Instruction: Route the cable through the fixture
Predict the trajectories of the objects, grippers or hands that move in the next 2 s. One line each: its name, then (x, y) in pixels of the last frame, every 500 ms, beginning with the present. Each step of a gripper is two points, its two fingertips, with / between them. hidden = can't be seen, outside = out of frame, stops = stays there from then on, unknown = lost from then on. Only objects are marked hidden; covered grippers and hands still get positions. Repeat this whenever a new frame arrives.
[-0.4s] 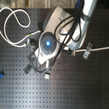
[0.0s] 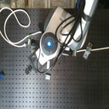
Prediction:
white cable: (39, 33) (40, 33) (40, 34) stops
robot's right gripper: (52, 50)/(53, 49) (57, 50)/(58, 49) (57, 49)/(57, 48) (56, 49)/(57, 48) (55, 47)/(56, 46)

